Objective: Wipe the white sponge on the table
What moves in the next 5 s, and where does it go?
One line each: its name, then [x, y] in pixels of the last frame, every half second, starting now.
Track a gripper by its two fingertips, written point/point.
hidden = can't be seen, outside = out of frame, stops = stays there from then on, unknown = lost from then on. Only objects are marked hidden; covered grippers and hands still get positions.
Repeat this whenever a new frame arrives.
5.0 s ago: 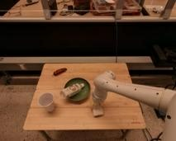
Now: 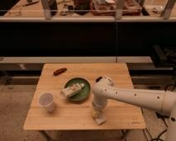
white sponge: [100, 119] [101, 118] [102, 116] [102, 115] [101, 115] [103, 114] [101, 111] [99, 108] [97, 105] [97, 106] [96, 107]
robot's right gripper: [99, 111]/[94, 115] [99, 111]/[94, 115] [98, 109]/[93, 112] [101, 108]/[96, 111] [98, 107]/[92, 111] [106, 107]/[105, 108] [111, 103]/[110, 104] [104, 98]/[103, 99] [93, 100]/[91, 101] [94, 99]/[89, 102] [95, 101]/[89, 104]

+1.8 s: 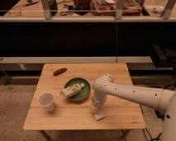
white sponge: [99, 115] [104, 115] [102, 112] [100, 109] [98, 106] [97, 105] [96, 107] [97, 108] [98, 108] [99, 109] [100, 109]
robot's right gripper: [99, 107]/[91, 111] [101, 108]/[100, 108] [110, 105]/[109, 106] [107, 100]/[106, 100] [95, 99]/[95, 100] [94, 99]/[89, 102] [94, 101]/[88, 104] [95, 101]/[90, 104] [95, 101]/[89, 105] [94, 102]/[88, 106] [100, 102]/[94, 105]

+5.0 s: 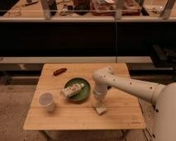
white sponge: [100, 109] [98, 110] [97, 110] [101, 110] [105, 110] [109, 111] [113, 111] [114, 111] [113, 110] [112, 109] [111, 109]
robot's right gripper: [100, 102]/[94, 105] [95, 101]/[89, 104] [93, 103]/[92, 104] [91, 108]/[90, 109] [93, 111]/[92, 111] [99, 112]/[98, 113] [110, 108]/[109, 109] [108, 101]/[107, 101] [110, 101]/[104, 104] [107, 98]/[102, 101] [107, 101]/[101, 104]

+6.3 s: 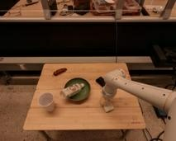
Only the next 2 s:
white sponge: [108, 107] [106, 106] [101, 105] [96, 108] [96, 109]
robot's right gripper: [107, 101]/[101, 104] [104, 100]/[103, 101] [96, 99]/[96, 99] [92, 104]/[91, 104] [91, 106]/[90, 106]

